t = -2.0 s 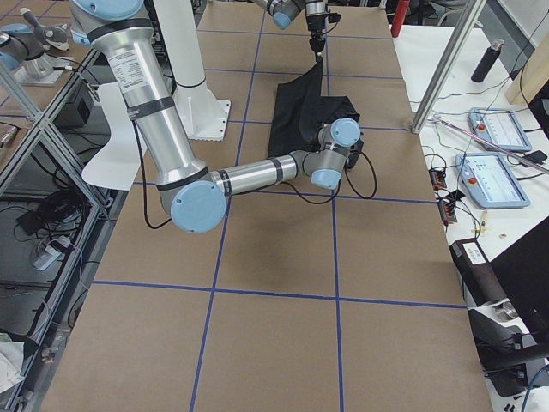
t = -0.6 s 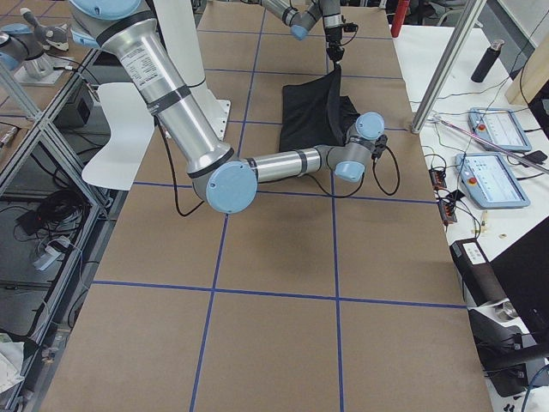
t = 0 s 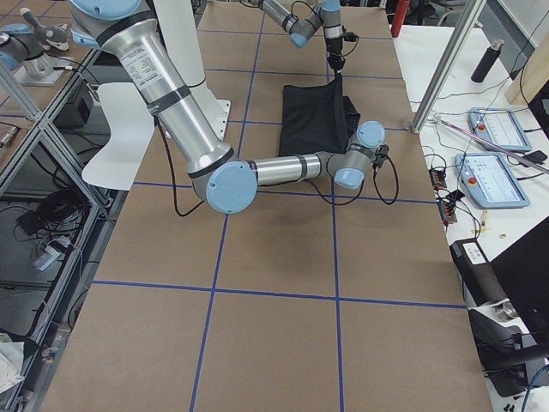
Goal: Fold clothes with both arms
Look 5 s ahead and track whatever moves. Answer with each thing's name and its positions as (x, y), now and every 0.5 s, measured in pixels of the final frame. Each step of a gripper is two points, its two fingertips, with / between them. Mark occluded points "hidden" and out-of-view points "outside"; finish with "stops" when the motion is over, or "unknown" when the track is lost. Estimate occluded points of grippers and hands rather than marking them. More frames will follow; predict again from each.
robot's left gripper: (338, 79)/(338, 79) (338, 79)/(338, 80) (341, 79)/(341, 80) (344, 78)/(344, 78) (346, 76)/(346, 76) (345, 76)/(346, 76) (345, 77)/(345, 77) (345, 77)/(345, 77) (345, 77)/(346, 77) (342, 72)/(351, 74) (344, 69)/(353, 70)
robot's right gripper: (347, 156)/(347, 156) (350, 158)/(349, 159) (353, 152)/(353, 153) (355, 150)/(355, 151) (359, 152)/(359, 152) (359, 154)/(358, 155) (358, 156)/(358, 157) (358, 153)/(358, 154) (358, 152)/(357, 153) (363, 143)/(354, 160) (351, 138)/(341, 158)

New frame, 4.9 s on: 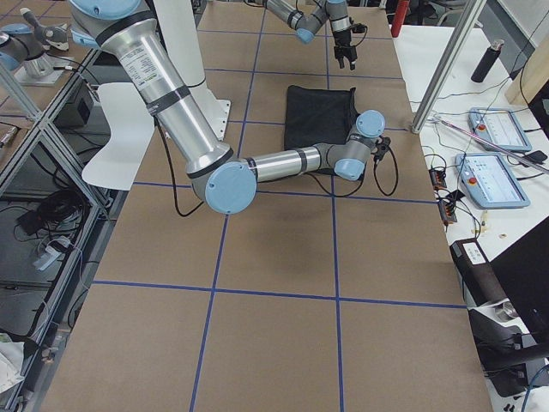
black garment: (323, 131) (323, 132) (323, 132) (321, 132) (318, 133) (314, 133) (307, 132) (296, 131) (285, 129) stops
robot's left gripper: (343, 69)/(353, 71) (344, 64)/(354, 64) (342, 57)/(351, 57) (340, 55)/(349, 54) (340, 55)/(349, 54) (340, 55)/(349, 54) (339, 55)/(348, 55) (338, 56)/(347, 56) (337, 57)/(346, 57) (330, 60)/(339, 61) (314, 76)/(322, 80)
robot's right gripper: (355, 138)/(345, 158) (330, 141)/(319, 159) (309, 155)/(296, 171) (297, 156)/(285, 172) (294, 160)/(286, 170) (284, 156)/(283, 157) (251, 139)/(251, 140) (227, 117)/(227, 117) (226, 109)/(223, 118) (250, 101)/(242, 120) (274, 101)/(266, 121)

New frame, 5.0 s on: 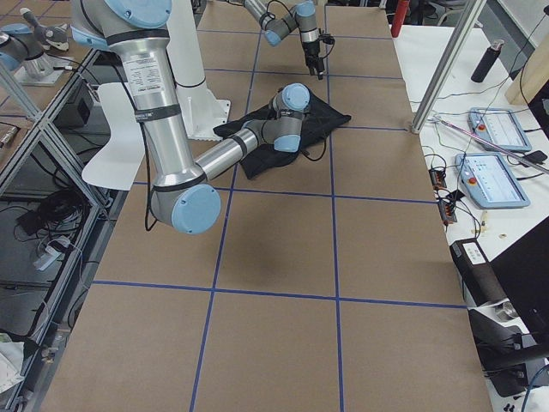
black garment: (283, 130) (283, 130) (283, 130) (283, 130) (283, 130) (283, 130) (288, 127) (295, 123) (303, 123) (311, 123) (312, 123)
robot's left gripper: (313, 77)/(321, 81) (308, 80)/(315, 85) (302, 85)/(309, 90) (301, 87)/(307, 92) (302, 90)/(305, 93) (304, 91)/(304, 91) (309, 89)/(310, 89) (328, 88)/(328, 88) (348, 93)/(348, 93) (360, 94)/(360, 94) (365, 98)/(365, 98)
robot's right gripper: (276, 101)/(267, 121) (282, 102)/(273, 122) (284, 102)/(275, 122) (285, 102)/(276, 123) (285, 103)/(276, 123) (285, 104)/(276, 125) (287, 104)/(278, 125) (293, 105)/(284, 126) (299, 106)/(289, 127) (301, 108)/(291, 129) (302, 110)/(292, 131)

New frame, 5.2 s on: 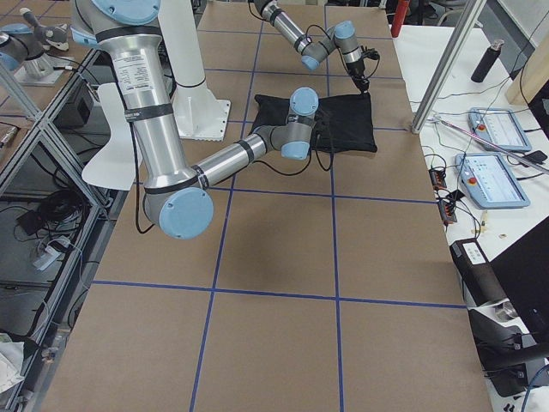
robot's left gripper: (366, 98)/(366, 98) (367, 87)/(373, 90) (358, 74)/(364, 76) (348, 61)/(352, 65) (340, 56)/(344, 60) (336, 54)/(340, 58) stops
robot's right gripper: (302, 110)/(292, 131) (300, 110)/(292, 131) (299, 115)/(295, 136) (299, 120)/(298, 141) (285, 126)/(286, 144) (267, 131)/(271, 146) (261, 126)/(266, 139) (260, 132)/(266, 143) (261, 134)/(266, 145) (264, 137)/(269, 148) (265, 144)/(270, 155)

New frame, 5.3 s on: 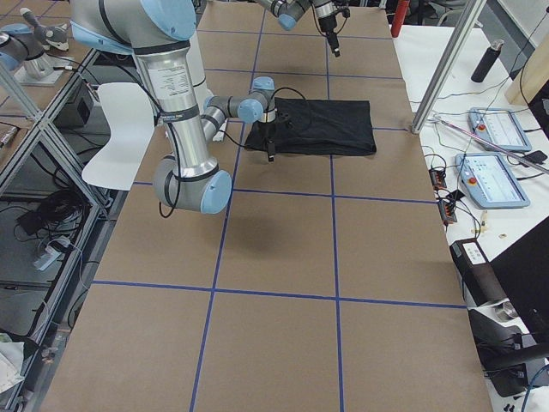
robot's right gripper: (266, 150)/(271, 161) (270, 151)/(275, 163) (279, 136)/(284, 149) (289, 130)/(294, 142) (293, 135)/(297, 146) (291, 140)/(296, 151) (290, 145)/(295, 156) (293, 154)/(299, 165) (292, 155)/(298, 167) (297, 145)/(303, 158) (304, 135)/(311, 146)

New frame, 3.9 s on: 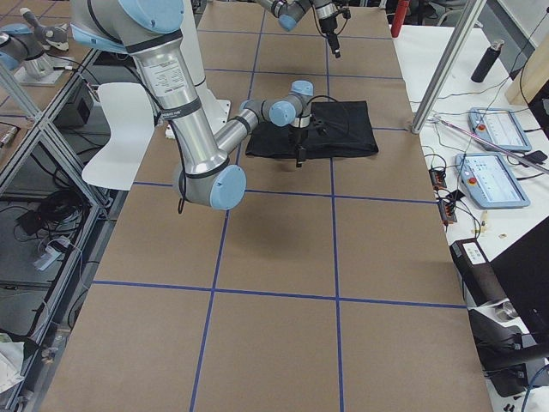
robot's right gripper: (293, 155)/(298, 167) (296, 149)/(301, 162) (303, 135)/(309, 147) (310, 138)/(318, 147) (313, 143)/(321, 153) (318, 146)/(327, 155) (321, 150)/(330, 160) (323, 158)/(332, 168) (328, 150)/(337, 163) (331, 143)/(340, 156) (336, 146)/(344, 158)

